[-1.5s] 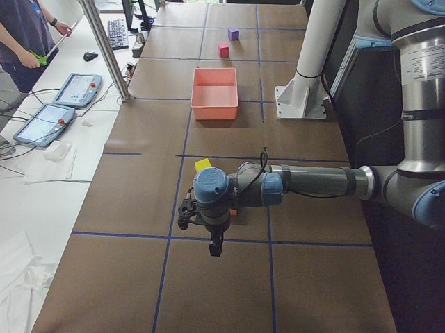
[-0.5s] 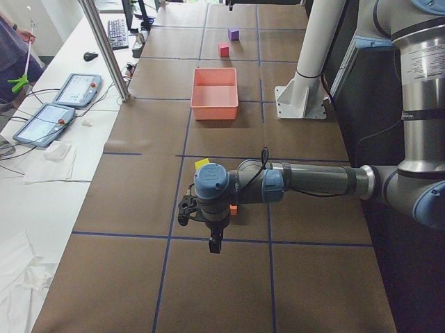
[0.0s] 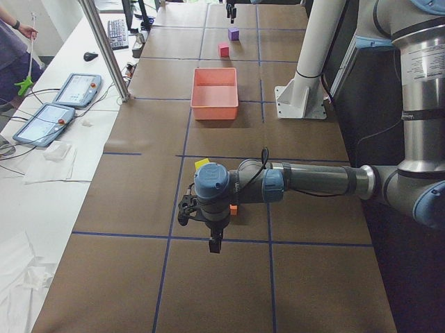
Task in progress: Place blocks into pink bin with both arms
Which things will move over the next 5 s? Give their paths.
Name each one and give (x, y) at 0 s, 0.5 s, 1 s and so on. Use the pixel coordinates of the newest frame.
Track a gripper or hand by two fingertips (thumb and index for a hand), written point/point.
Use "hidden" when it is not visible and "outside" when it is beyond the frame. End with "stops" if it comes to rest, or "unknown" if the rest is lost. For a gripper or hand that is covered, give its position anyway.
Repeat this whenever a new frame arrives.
purple block: (234, 34) (234, 34) (234, 34) (230, 37) (224, 41) (220, 50) (217, 66) (214, 83) (213, 88) stops
hand on the right: (36, 32)/(34, 38) (36, 23)/(34, 29) (36, 13)/(34, 20) (36, 16)/(35, 22) (37, 24)/(37, 30) (38, 31)/(38, 38) (40, 37)/(39, 44) (42, 43)/(40, 51) (44, 52)/(41, 59) (46, 63)/(43, 69) (44, 65)/(43, 70)
robot's left gripper: (218, 248)/(222, 222) (218, 248)/(222, 222) (218, 248)/(222, 222) (218, 248)/(222, 222) (217, 247)/(222, 221) (216, 246)/(221, 220) (203, 234)/(211, 210) (185, 212)/(197, 192) (197, 190)/(202, 171) (208, 174)/(204, 157) (214, 173)/(208, 158)
robot's right gripper: (234, 22)/(230, 17) (236, 29)/(232, 24) (237, 35)/(233, 29) (234, 36)/(232, 32) (226, 36)/(224, 32) (220, 56)/(220, 52) (215, 77)/(217, 69) (212, 75)/(215, 66) (208, 59)/(209, 51) (202, 41)/(201, 33) (202, 32)/(199, 25)

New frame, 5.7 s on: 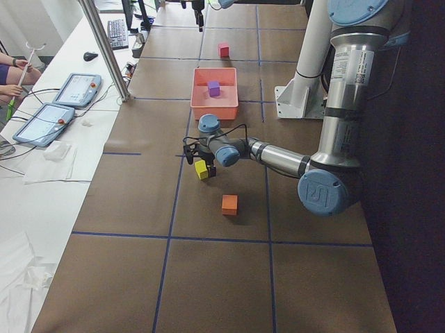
yellow block: (203, 169) (201, 162) (198, 142) (196, 94) (213, 92) (216, 99) stops
hand on the left: (21, 87)/(22, 92) (26, 88)/(27, 92) (30, 88)/(30, 93) (31, 87)/(31, 92) (37, 80)/(34, 85) (36, 81)/(33, 86) stops
hand on the right: (30, 65)/(29, 71) (44, 61)/(43, 66) (54, 58)/(51, 63) (54, 58)/(51, 62) (48, 60)/(45, 65) outside outside outside outside outside outside
robot's left gripper: (211, 177)/(205, 162) (211, 177)/(207, 165) (203, 150)/(200, 141) (203, 103)/(201, 95) (218, 93)/(217, 82) (220, 93)/(219, 80) (221, 93)/(219, 81) (220, 94)/(219, 81) (220, 94)/(219, 82) (220, 98)/(220, 86) (206, 117)/(213, 104)
robot's right gripper: (202, 31)/(200, 24) (203, 31)/(200, 24) (209, 30)/(206, 23) (218, 26)/(215, 19) (221, 28)/(217, 21) (224, 39)/(220, 32) (227, 48)/(222, 40) (228, 51)/(224, 44) (227, 54)/(224, 48) (224, 52)/(221, 48) (215, 54)/(214, 49)

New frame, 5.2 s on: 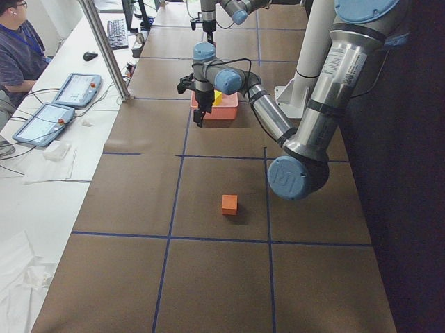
orange block: (229, 205) (229, 205) (229, 205) (229, 205) (229, 205) (229, 205) (229, 205) (228, 200) (222, 187) (217, 174) (218, 138)
robot's left gripper: (201, 127)/(209, 114) (196, 156)/(208, 141) (207, 179)/(218, 163) (215, 195)/(221, 176) (220, 207)/(222, 187) (227, 209)/(229, 190) (232, 213)/(234, 195) (233, 216)/(235, 198) (230, 211)/(232, 199) (218, 182)/(221, 170) (206, 136)/(208, 126)
robot's right gripper: (213, 55)/(213, 50) (220, 69)/(221, 63) (230, 79)/(233, 71) (235, 70)/(235, 61) (235, 68)/(236, 59) (235, 68)/(236, 59) (234, 68)/(235, 59) (234, 68)/(235, 58) (235, 66)/(236, 57) (233, 63)/(234, 54) (227, 53)/(227, 45)

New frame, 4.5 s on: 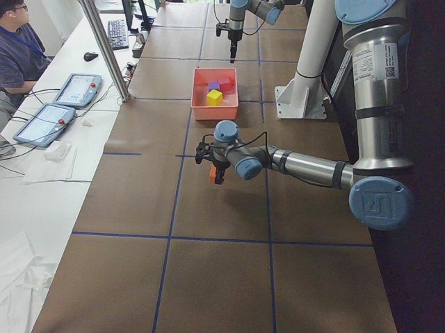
orange block: (217, 174) (218, 138) (219, 103) (222, 93) (225, 96) stops
robot's left gripper: (218, 182)/(221, 170) (206, 136)/(208, 126) (219, 104)/(220, 95) (222, 94)/(223, 83) (212, 111)/(216, 98) (193, 143)/(202, 130) (180, 198)/(192, 179) (199, 250)/(208, 224) (206, 255)/(213, 229) (209, 256)/(216, 230) (210, 257)/(218, 232)
robot's right gripper: (233, 63)/(234, 54) (227, 53)/(227, 45) (222, 38)/(219, 30) (222, 29)/(218, 21) (225, 16)/(220, 9) (231, 1)/outside outside stops

